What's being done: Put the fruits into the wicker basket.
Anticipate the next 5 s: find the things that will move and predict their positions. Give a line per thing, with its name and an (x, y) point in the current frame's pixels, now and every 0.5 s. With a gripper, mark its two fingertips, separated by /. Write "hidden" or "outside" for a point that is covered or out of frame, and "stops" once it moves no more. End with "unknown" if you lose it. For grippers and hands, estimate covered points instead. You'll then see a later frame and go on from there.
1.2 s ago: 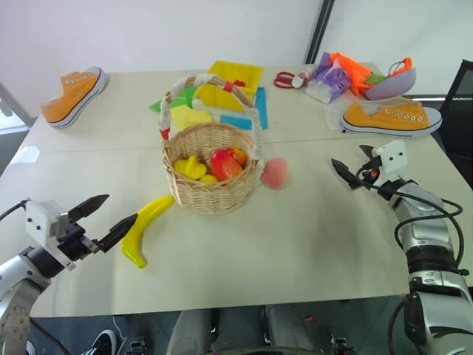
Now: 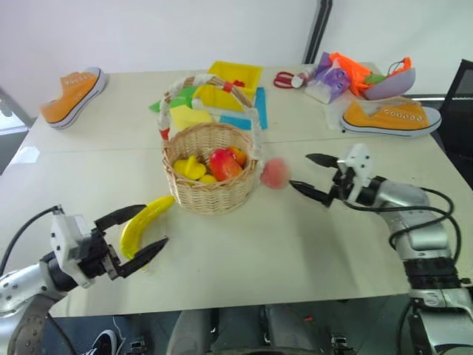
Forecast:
pink peach: (276, 173) (276, 172) (276, 172) (290, 182) (261, 169) (206, 148) (218, 165) (223, 170) stops
yellow banana: (140, 226) (140, 226) (140, 226) (140, 226) (140, 226) (140, 226) (140, 226) (140, 224) (134, 220) (147, 198) (177, 166)
left gripper: (146, 206)/(169, 238) (158, 209)/(180, 241) (162, 203)/(185, 235) (159, 195)/(184, 226) (142, 186)/(170, 213) (121, 185)/(151, 206) (122, 194)/(152, 211) (131, 205)/(156, 217) (129, 209)/(148, 216) (139, 186)/(159, 191) (164, 149)/(190, 155)
right gripper: (305, 156)/(288, 180) (288, 156)/(272, 181) (283, 157)/(269, 176) (297, 164)/(285, 186) (269, 148)/(257, 175) (210, 116)/(195, 149) (235, 143)/(225, 183) (271, 181)/(271, 225) (271, 178)/(270, 222) (273, 166)/(268, 209) (276, 153)/(267, 193)

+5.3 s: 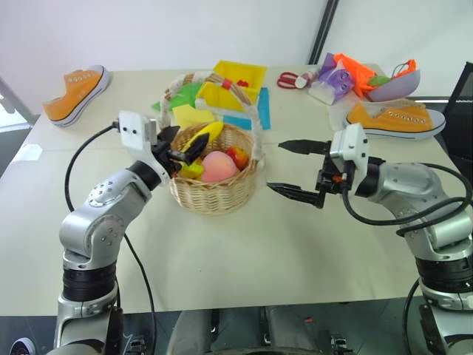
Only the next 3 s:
pink peach: (219, 169) (208, 174) (210, 175) (227, 168) (299, 143) (335, 149) (371, 156)
yellow banana: (195, 146) (202, 154) (204, 154) (220, 147) (295, 125) (336, 133) (378, 140)
wicker basket: (211, 163) (210, 165) (210, 165) (227, 159) (302, 136) (339, 143) (377, 150)
left gripper: (180, 126)/(209, 133) (188, 132)/(217, 151) (117, 175)/(143, 200) (129, 176)/(155, 202) (167, 177)/(189, 204) (186, 178)/(204, 206) (205, 179)/(219, 207)
right gripper: (278, 145)/(266, 184) (274, 140)/(261, 176) (258, 140)/(236, 167) (276, 140)/(263, 145) (356, 119)/(344, 121) (399, 122)/(387, 123) (442, 125)/(431, 125)

